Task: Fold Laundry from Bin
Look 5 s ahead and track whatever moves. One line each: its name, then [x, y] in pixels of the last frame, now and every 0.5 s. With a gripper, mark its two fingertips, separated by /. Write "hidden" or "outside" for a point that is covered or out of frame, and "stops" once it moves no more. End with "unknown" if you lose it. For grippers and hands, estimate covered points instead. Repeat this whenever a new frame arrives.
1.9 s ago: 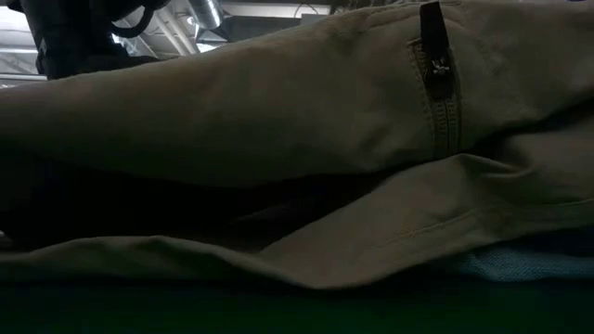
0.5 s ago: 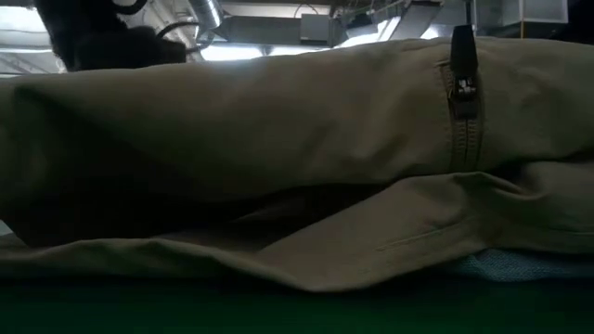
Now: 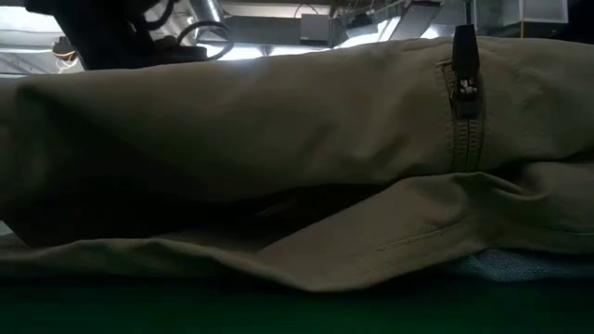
khaki shorts with zipper: [329, 162] [331, 168] [339, 165] [337, 162] [337, 162] [348, 204] [339, 206] [339, 193] [339, 180] [339, 183] [335, 192]
robot's left gripper: [182, 178]/[188, 177] [170, 191]/[171, 191] [164, 193]/[168, 195] [184, 155]/[189, 151] [175, 75]/[169, 46] [12, 295]/outside outside outside [47, 76]/[46, 75] [39, 95]/[37, 94] outside

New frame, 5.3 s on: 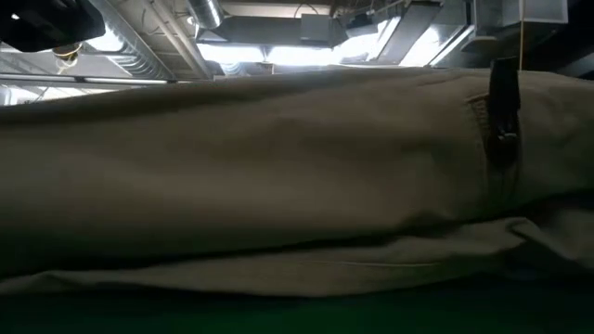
khaki shorts with zipper: [329, 181] [333, 182] [334, 182] [335, 180] [337, 178] [339, 176] [342, 176] [342, 176] [342, 176] [342, 182] [343, 188]
robot's left gripper: outside [31, 139]/outside [203, 52]/[202, 39] [251, 127]/[252, 119] [243, 195]/[245, 194] [202, 220]/[206, 224] [188, 157]/[190, 151] [165, 195]/[173, 188] [175, 211]/[178, 208] [147, 214]/[147, 214] [154, 214]/[160, 212]
robot's right gripper: outside outside outside [538, 91]/[509, 89] [534, 189]/[509, 179] [553, 192]/[525, 182] [553, 193]/[525, 182] [552, 193]/[524, 183] [552, 193]/[524, 183] [552, 193]/[525, 183] [540, 162]/[515, 155]

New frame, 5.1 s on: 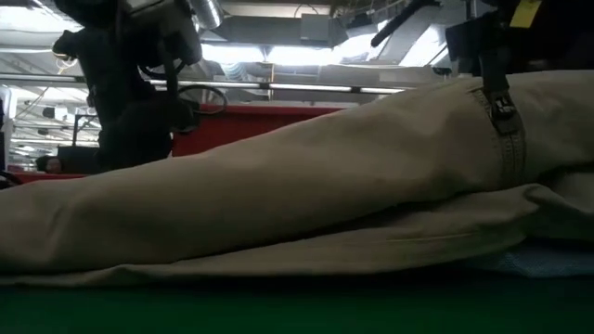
khaki shorts with zipper: [343, 189] [343, 189] [343, 189] [343, 189] [343, 189] [343, 189] [345, 189] [346, 189] [349, 178] [382, 139] [448, 95]
robot's left gripper: [156, 212]/[162, 210] [181, 155]/[187, 147] [81, 152]/[88, 134] [68, 194]/[79, 180] [78, 194]/[90, 182] [81, 204]/[101, 188] [66, 248]/[95, 231] [94, 247]/[115, 235] [105, 212]/[105, 211] [198, 48]/[198, 47] outside
robot's right gripper: [540, 155]/[514, 148] [516, 117]/[495, 111] [468, 113]/[445, 107] [482, 114]/[455, 110] [482, 113]/[455, 110] [482, 113]/[456, 110] [484, 114]/[457, 111] [486, 114]/[459, 111] [497, 114]/[469, 111] [493, 64]/[473, 67] [495, 45]/[478, 50]

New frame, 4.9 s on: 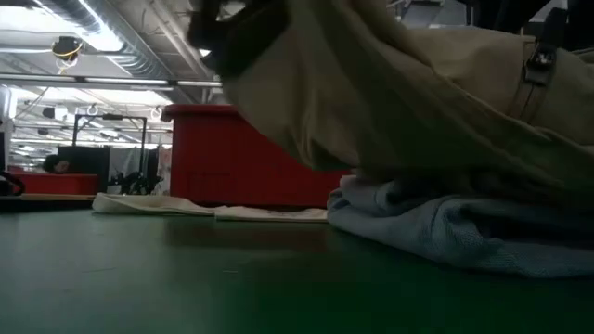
khaki shorts with zipper: [441, 97] [474, 85] [486, 78] [504, 74] [520, 71] [519, 91] [518, 98] stops
folded pink garment: [484, 188] [484, 184] [484, 181] [484, 178] [484, 172] [484, 175] stops
robot's left gripper: outside outside outside outside outside [586, 18]/[586, 18] [570, 48]/[574, 43] [563, 42]/outside outside outside [401, 72]/[410, 66]
robot's right gripper: [495, 45]/[477, 51] [497, 20]/[471, 41] [493, 99]/[467, 113] outside/[472, 0] outside [509, 9]/[492, 23] outside outside outside outside [491, 83]/[481, 86]

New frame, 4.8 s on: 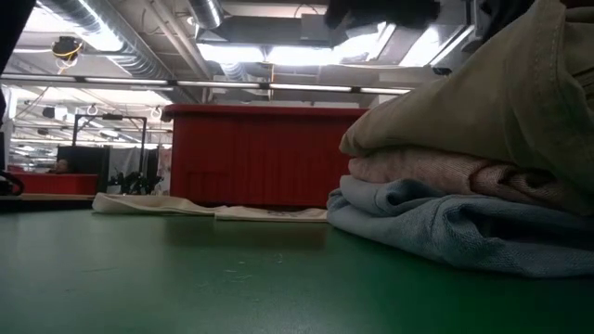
khaki shorts with zipper: [516, 100] [516, 95] [515, 102] [515, 104] [516, 109] [513, 123] [511, 138] stops
robot's left gripper: [430, 20]/[441, 10] [385, 156]/[392, 156] [390, 114]/[394, 113] [472, 3]/outside outside [569, 137]/[587, 132] outside [458, 17]/[464, 11] [361, 125]/[365, 124] [363, 165]/[367, 165] [329, 95]/[333, 93]
robot's right gripper: [498, 30]/[483, 41] [514, 150]/[505, 148] [510, 110]/[500, 113] outside/[550, 21] outside outside outside [549, 46]/[523, 46] [516, 130]/[501, 122] [518, 164]/[505, 155] [548, 113]/[534, 114]

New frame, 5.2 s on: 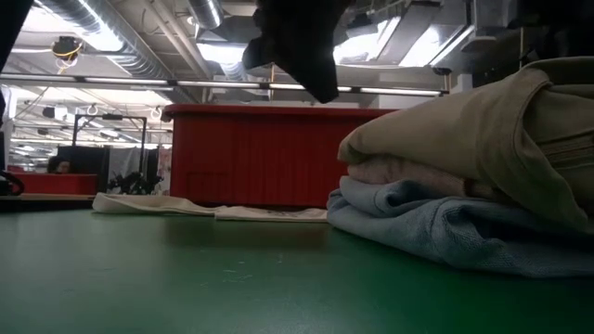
khaki shorts with zipper: [510, 137] [510, 137] [510, 137] [518, 144] [498, 150] [451, 163] [422, 167] [425, 163] [434, 160] [422, 139] [399, 116]
folded blue garment: [483, 228] [483, 228] [483, 228] [484, 230] [468, 228] [423, 224] [395, 224] [397, 224] [404, 225] [385, 228] [357, 232]
robot's left gripper: [330, 101]/[335, 99] [316, 138]/[330, 134] [307, 201]/[337, 198] [332, 242]/[365, 240] [337, 243]/[340, 243] [245, 211]/[245, 211] [209, 202]/[209, 202] [207, 203]/[207, 203] [209, 206]/[210, 206] [203, 206]/[203, 206] [196, 207]/[197, 207]
robot's right gripper: [553, 99]/[539, 104] [554, 93]/[540, 99] [554, 93]/[540, 99] [553, 93]/[540, 99] [554, 93]/[540, 99] [552, 82]/[544, 94] [591, 131]/[587, 148] [524, 179]/[530, 184] [496, 213]/[506, 213] [481, 212]/[486, 217] [489, 203]/[491, 214]

